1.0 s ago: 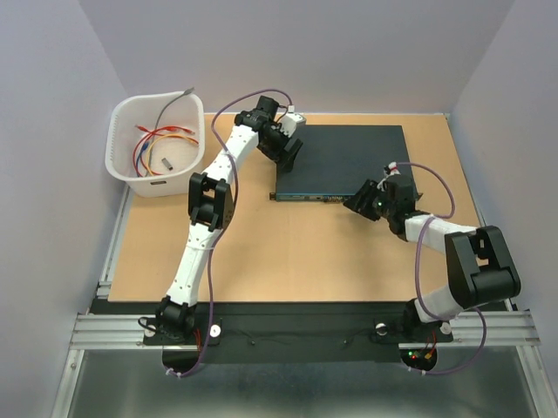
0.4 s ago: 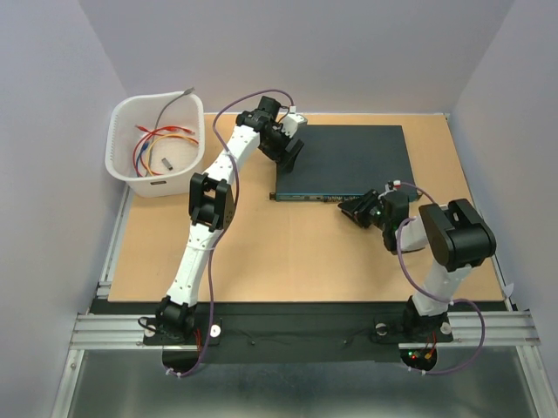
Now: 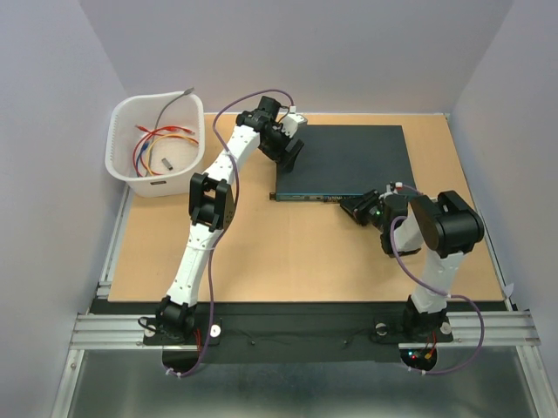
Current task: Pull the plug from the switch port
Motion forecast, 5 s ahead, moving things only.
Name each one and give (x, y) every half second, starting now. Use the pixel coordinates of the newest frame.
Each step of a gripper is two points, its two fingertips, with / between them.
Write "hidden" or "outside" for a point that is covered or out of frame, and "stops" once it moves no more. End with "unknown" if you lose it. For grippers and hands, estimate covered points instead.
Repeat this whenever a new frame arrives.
small metal plug: (340, 199) (340, 199) (340, 199) (340, 199) (340, 199) (340, 199) (340, 199) (340, 198) (340, 199) (338, 204) (339, 168)
robot's left gripper: (277, 157)/(293, 170) (277, 157)/(293, 170) (277, 157)/(293, 170) (277, 157)/(293, 170) (277, 157)/(293, 170) (276, 157)/(292, 170) (276, 157)/(292, 170) (276, 157)/(292, 170) (276, 157)/(292, 170) (276, 157)/(292, 170) (285, 125)/(295, 151)
robot's right gripper: (338, 200)/(340, 203) (339, 199)/(340, 201) (339, 201)/(339, 201) (342, 208)/(342, 208) (339, 201)/(340, 204) (339, 199)/(340, 202) (339, 198)/(340, 200) (339, 198)/(339, 198) (342, 207)/(342, 207) (341, 221)/(341, 221) (342, 174)/(342, 174)

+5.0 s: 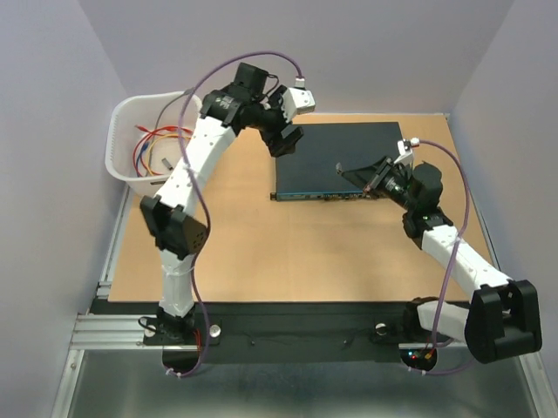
small metal plug: (339, 168) (329, 127) hidden hidden hidden hidden hidden hidden (164, 159) stops
robot's left gripper: (285, 125)/(294, 151) (286, 97)/(288, 134) (308, 97)/(302, 133) (319, 120)/(310, 148) (312, 136)/(310, 142) (247, 114)/(248, 120) (153, 122)/(157, 125) (154, 148)/(177, 157) (141, 127)/(171, 135) (138, 203)/(171, 212) (135, 224)/(168, 232)
robot's right gripper: (342, 174)/(342, 174) (334, 133)/(334, 133) (318, 142)/(318, 142) (315, 144)/(315, 144) (315, 143)/(315, 143) (319, 142)/(331, 142) (330, 155)/(351, 157) (333, 167)/(355, 171) (342, 173)/(368, 177) (366, 189)/(393, 197) (372, 197)/(398, 208)

